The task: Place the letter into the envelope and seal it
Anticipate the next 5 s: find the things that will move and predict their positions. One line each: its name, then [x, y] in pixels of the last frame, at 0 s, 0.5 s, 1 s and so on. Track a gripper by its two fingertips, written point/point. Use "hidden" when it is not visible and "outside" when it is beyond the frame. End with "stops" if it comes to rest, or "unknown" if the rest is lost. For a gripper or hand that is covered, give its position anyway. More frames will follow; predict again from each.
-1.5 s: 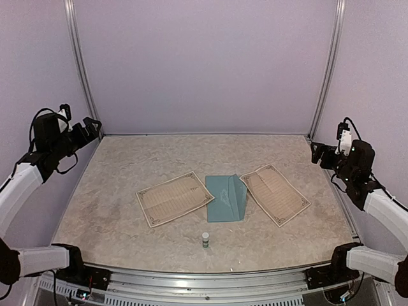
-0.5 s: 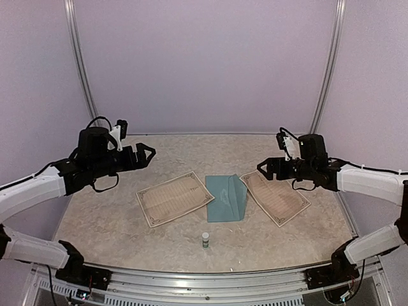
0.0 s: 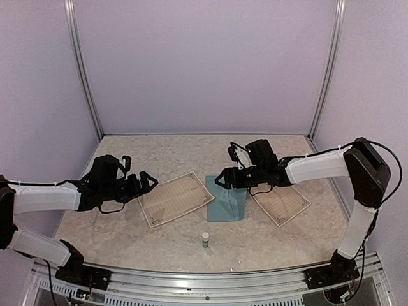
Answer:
beige lined letter sheet: [175, 198] [175, 198] [175, 198] [180, 187] [197, 158] [201, 137] [201, 149] [202, 152] [203, 155] stops
robot's left gripper: [139, 191]/[157, 182] [139, 199]/[155, 189] [141, 205]/[158, 197] [142, 204]/[159, 195] [133, 151]/[147, 144] [154, 146]/[164, 147] [174, 145]/[181, 151] [183, 145]/[187, 152] [187, 148]/[189, 154] [176, 154]/[176, 155] [175, 156]/[175, 156]
robot's right gripper: [215, 182]/[228, 181] [207, 194]/[217, 195] [204, 196]/[212, 198] [206, 193]/[206, 193] [205, 142]/[205, 142] [219, 133]/[219, 133] [230, 144]/[230, 144] [234, 147]/[234, 147] [234, 148]/[234, 148] [232, 144]/[232, 144] [229, 155]/[226, 145]

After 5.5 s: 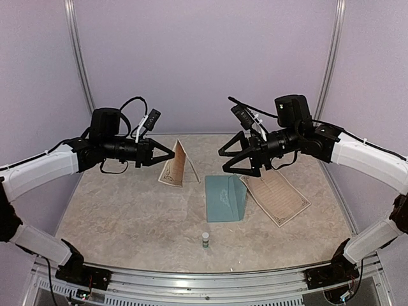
beige lined letter sheet: [180, 166] [204, 187] [208, 183] [213, 185] [216, 185] [215, 183] [214, 176] [212, 155] [214, 152] [238, 165] [243, 191]
robot's left gripper: [174, 155]/[174, 155] [187, 169]/[187, 170] [190, 166]/[190, 166] [171, 138]/[176, 146] [200, 156]/[208, 169] [213, 179]/[214, 181] [207, 176]/[207, 177] [204, 149]/[204, 149] [207, 155]/[210, 156] [199, 176]/[212, 173] [200, 190]/[213, 185]
robot's right gripper: [224, 168]/[220, 153] [222, 157]/[227, 144] [223, 177]/[221, 170] [223, 173]/[223, 173] [221, 169]/[221, 169] [219, 166]/[219, 166] [235, 158]/[240, 148] [224, 163]/[227, 158] [222, 153]/[222, 153] [242, 161]/[242, 161] [248, 187]/[248, 187]

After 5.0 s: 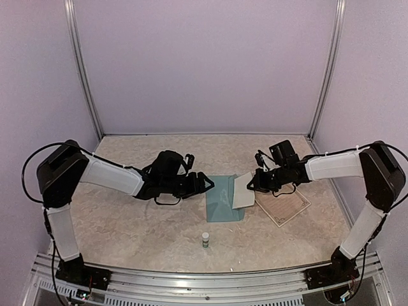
beige lined letter sheet: [244, 191] [241, 194] [236, 193] [233, 193] [234, 194] [234, 194] [228, 194] stops
robot's left gripper: [200, 190]/[213, 185] [200, 196]/[214, 191] [205, 195]/[219, 190] [206, 195]/[219, 191] [202, 194]/[217, 190] [206, 192]/[220, 188] [207, 191]/[222, 188] [201, 190]/[217, 187] [205, 184]/[221, 182] stops
robot's right gripper: [248, 187]/[248, 187] [248, 190]/[248, 190] [242, 191]/[242, 191] [235, 190]/[237, 190] [237, 185]/[246, 185] [236, 193]/[246, 193] [225, 192]/[234, 191] [230, 179]/[246, 177] [276, 174]/[290, 178] [286, 177]/[296, 180] [284, 181]/[287, 182]

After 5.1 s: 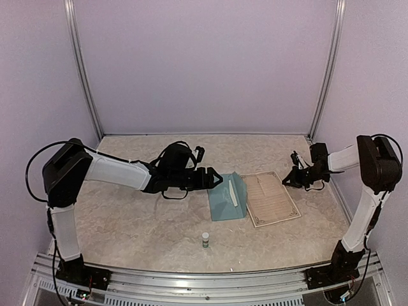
beige lined letter sheet: [228, 194] [226, 194] [226, 194] [227, 194] [226, 194] [222, 194] stops
beige lined letter sheet: [268, 198] [265, 197] [265, 198] [264, 198] [259, 197] [261, 173] [252, 162] [234, 172] [218, 181] [218, 178] [217, 177]
teal envelope: [227, 196] [226, 196] [226, 196] [226, 196] [224, 196] [220, 196] stops
robot's left gripper: [207, 182]/[222, 180] [203, 175]/[218, 172] [217, 187]/[231, 186] [216, 196]/[229, 194] [215, 196]/[228, 194] [199, 183]/[214, 180] [169, 151]/[184, 146] [161, 136]/[175, 131] [198, 152]/[206, 157] [211, 163]/[214, 169] [212, 170]/[212, 170]
robot's right gripper: [283, 182]/[283, 182] [284, 166]/[284, 166] [283, 185]/[291, 189] [281, 197]/[290, 202] [276, 202]/[276, 202] [280, 171]/[280, 171] [251, 146]/[251, 146] [240, 166]/[240, 166] [234, 163]/[234, 163] [233, 157]/[233, 157] [235, 154]/[236, 148]

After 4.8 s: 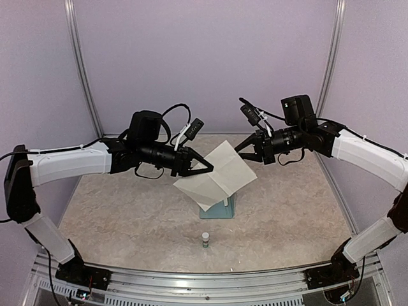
beige lined letter sheet: [217, 176] [216, 179] [215, 179] [218, 177] [223, 162] [222, 150] [219, 149] [218, 152] [219, 156] [229, 165] [238, 184]
robot's left gripper: [212, 168]/[213, 169] [211, 170]/[211, 170] [212, 170]/[212, 170] [212, 168]/[212, 170] [181, 142]/[198, 142] [199, 149]/[209, 145] [209, 152]/[213, 151] [210, 152]/[211, 152] [212, 157]/[212, 157] [196, 164]/[207, 163] [192, 191]/[207, 188]
robot's right gripper: [233, 153]/[233, 153] [236, 158]/[235, 150] [237, 160]/[232, 151] [231, 162]/[231, 162] [233, 152]/[233, 152] [228, 140]/[228, 140] [226, 142]/[226, 142] [225, 146]/[227, 143] [223, 153]/[223, 151] [230, 155]/[230, 155] [241, 181]/[241, 181]

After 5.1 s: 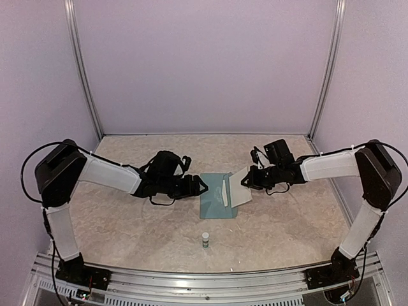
beige lined letter sheet: [240, 188] [238, 191] [235, 191] [231, 191] [230, 191] [231, 192] [231, 192] [229, 192] [226, 192] [225, 193] hidden
robot's left gripper: [193, 192]/[207, 189] [197, 195]/[209, 193] [200, 194]/[211, 193] [202, 195]/[212, 193] [203, 194]/[212, 193] [201, 193]/[211, 191] [202, 193]/[212, 192] [204, 192]/[214, 191] [205, 192]/[214, 190] [204, 191]/[214, 189] [173, 171]/[190, 169]
robot's right gripper: [242, 183]/[242, 183] [243, 186]/[243, 186] [240, 187]/[240, 187] [234, 189]/[234, 189] [230, 189]/[231, 189] [233, 183]/[242, 183] [233, 186]/[242, 186] [228, 189]/[237, 188] [223, 190]/[231, 189] [222, 190]/[231, 189] [212, 192]/[225, 185]

